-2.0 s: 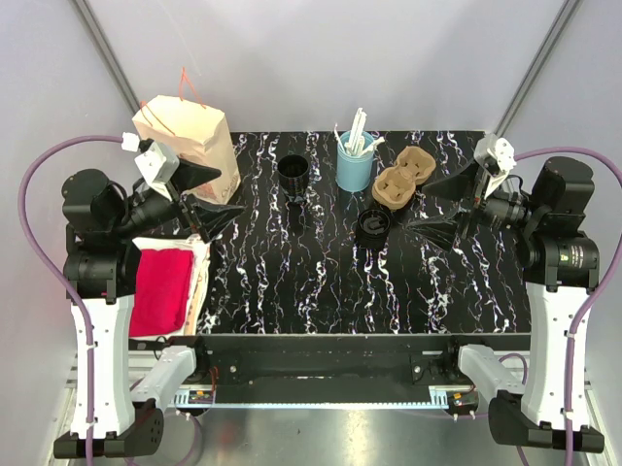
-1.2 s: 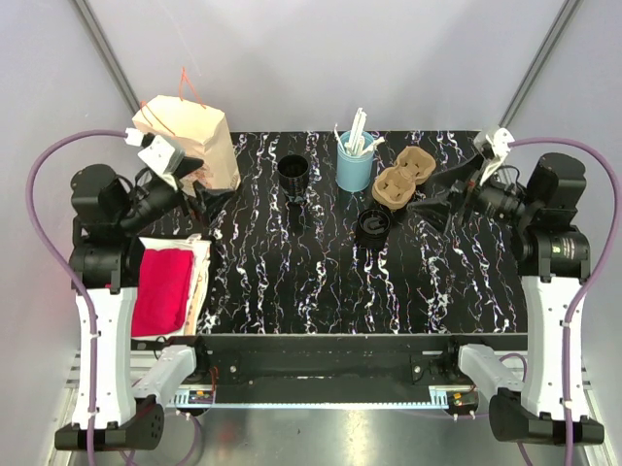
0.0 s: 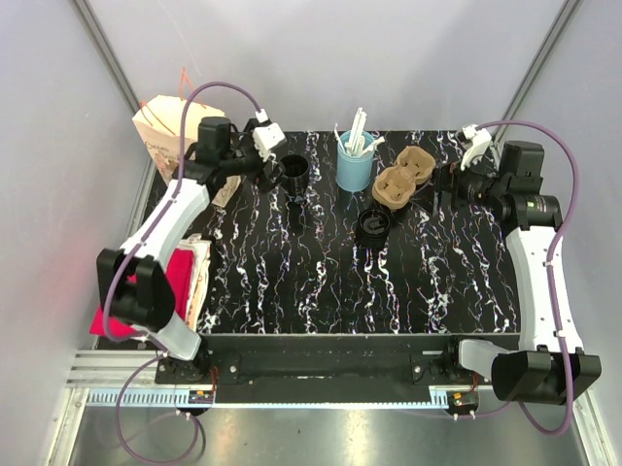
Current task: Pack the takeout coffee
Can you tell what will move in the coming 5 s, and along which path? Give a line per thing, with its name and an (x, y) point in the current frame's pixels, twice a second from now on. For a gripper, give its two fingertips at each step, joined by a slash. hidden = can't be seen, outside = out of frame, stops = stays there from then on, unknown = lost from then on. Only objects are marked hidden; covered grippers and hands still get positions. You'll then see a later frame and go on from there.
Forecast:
black coffee cup: (294, 176) (294, 176) (294, 176) (294, 176) (295, 175) (296, 175) (296, 174) (296, 171) (295, 167) (295, 159) (296, 144)
robot's left gripper: (270, 149)/(287, 177) (290, 154)/(300, 177) (299, 167)/(302, 175) (300, 171)/(302, 178) (302, 175)/(303, 178) (302, 176)/(302, 176) (302, 174)/(302, 174) (302, 171)/(302, 171) (301, 166)/(301, 166) (303, 160)/(303, 160) (302, 139)/(302, 139)

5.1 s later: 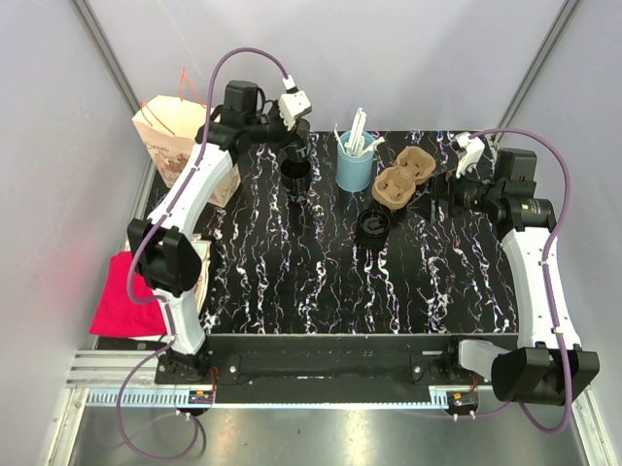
black coffee cup: (296, 140) (300, 133) (316, 189) (323, 235) (324, 249) (324, 259) (324, 261) stops
robot's left gripper: (301, 137)/(301, 137) (301, 129)/(301, 129) (324, 192)/(324, 192) (326, 233)/(326, 233) (330, 249)/(330, 249) (333, 256)/(333, 259) (331, 260)/(332, 266) (328, 264)/(329, 273) (330, 247)/(333, 270) (288, 191)/(305, 224) (230, 197)/(256, 216)
robot's right gripper: (409, 206)/(433, 194) (409, 206)/(433, 194) (409, 206)/(434, 194) (410, 206)/(434, 194) (410, 206)/(434, 194) (410, 206)/(435, 194) (410, 206)/(435, 194) (410, 206)/(435, 194) (410, 206)/(435, 194) (416, 180)/(442, 171) (393, 195)/(414, 184)

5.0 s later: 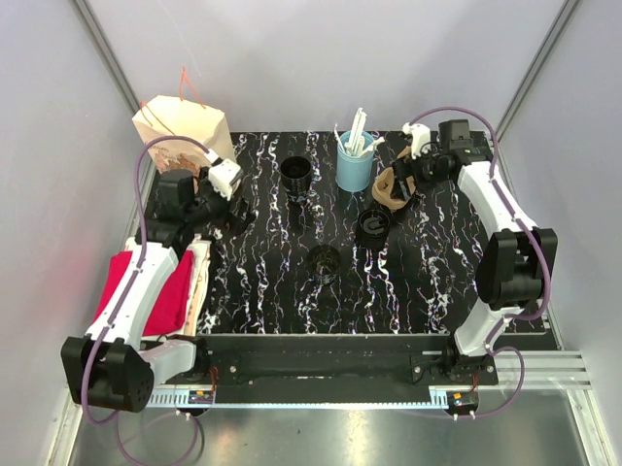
black cup lid: (373, 223) (373, 223) (373, 223) (373, 223) (373, 223) (373, 223) (372, 219) (370, 213) (355, 222) (334, 237) (327, 244)
robot's left gripper: (230, 197)/(256, 216) (231, 202)/(257, 221) (230, 203)/(257, 221) (230, 202)/(256, 221) (229, 202)/(256, 220) (229, 202)/(255, 220) (230, 202)/(256, 220) (235, 200)/(258, 222) (272, 181)/(281, 221) (301, 211)/(292, 249) (316, 232)/(300, 268)
robot's right gripper: (393, 195)/(414, 184) (386, 213)/(403, 205) (383, 221)/(398, 214) (385, 223)/(395, 219) (388, 221)/(391, 220) (384, 223)/(393, 219) (387, 220)/(387, 220) (385, 209)/(385, 209) (365, 213)/(365, 213) (335, 228)/(335, 228) (327, 235)/(327, 235)

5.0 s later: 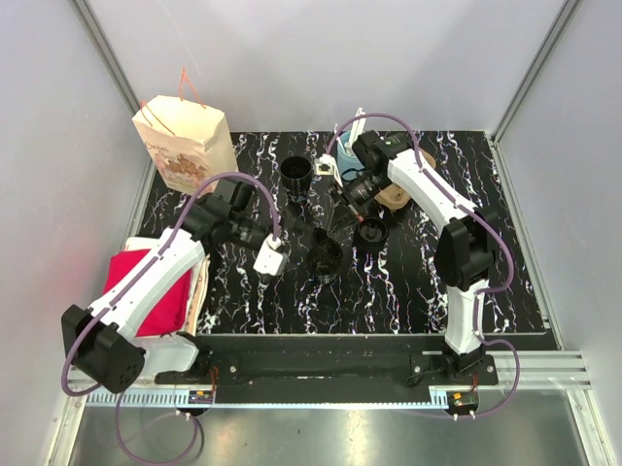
black cup lid: (327, 244) (325, 248) (324, 251) (326, 246) (315, 212) (322, 196) (319, 198) (317, 198) (315, 198) (315, 199) (322, 214)
robot's left gripper: (314, 231)/(298, 266) (323, 237)/(307, 268) (319, 253)/(315, 260) (319, 260)/(317, 264) (312, 216)/(312, 220) (319, 192)/(319, 192) (317, 194)/(316, 194) (317, 195)/(316, 195) (316, 194)/(315, 193) (316, 194)/(315, 193) (300, 177)/(296, 173)
robot's right gripper: (328, 234)/(328, 234) (324, 239)/(324, 239) (323, 240)/(323, 240) (337, 245)/(339, 225) (372, 242)/(381, 207) (347, 238)/(351, 205) (330, 232)/(331, 206) (322, 230)/(322, 215) (319, 223)/(320, 213) (319, 214)/(319, 213) (325, 227)/(325, 227)

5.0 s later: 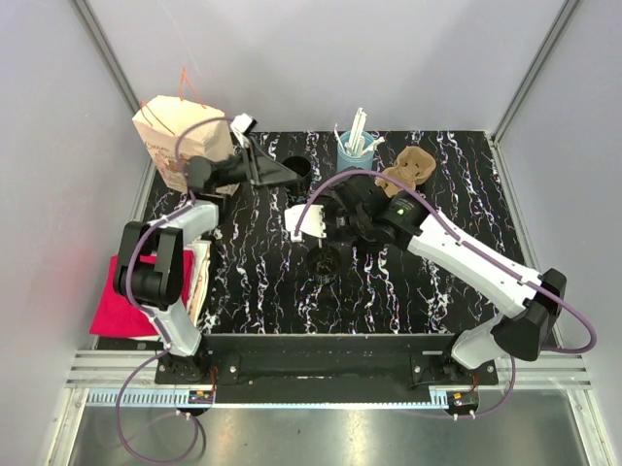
black cup lid: (322, 211) (328, 244) (326, 259) stops
robot's left gripper: (300, 177)/(296, 173) (250, 147)/(259, 159) (222, 181)/(245, 192) (205, 181)/(229, 187) (206, 181)/(230, 187) (206, 181)/(230, 187) (206, 181)/(230, 187) (206, 181)/(230, 187) (208, 182)/(231, 188) (281, 204)/(293, 223) (310, 239)/(319, 254)
robot's right gripper: (325, 228)/(325, 228) (331, 257)/(331, 257) (325, 268)/(325, 268) (324, 262)/(324, 262) (324, 265)/(324, 265) (324, 267)/(324, 267) (322, 269)/(322, 268) (322, 271)/(322, 266) (320, 270)/(321, 240) (353, 265)/(359, 233) (362, 265)/(373, 235)

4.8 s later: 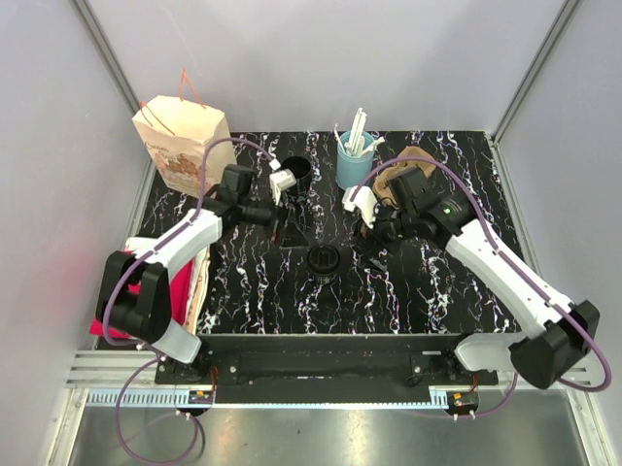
robot's left gripper: (300, 229)/(311, 244) (312, 241)/(322, 254) (315, 248)/(323, 259) (315, 253)/(323, 262) stops
robot's right gripper: (361, 264)/(371, 233) (362, 270)/(373, 241) (362, 270)/(372, 242) (360, 272)/(370, 244) (355, 274)/(363, 249) (346, 248)/(352, 235) (339, 239)/(342, 236) (338, 243)/(341, 241) (337, 245)/(340, 244) (334, 249)/(336, 248) (334, 250)/(335, 250)

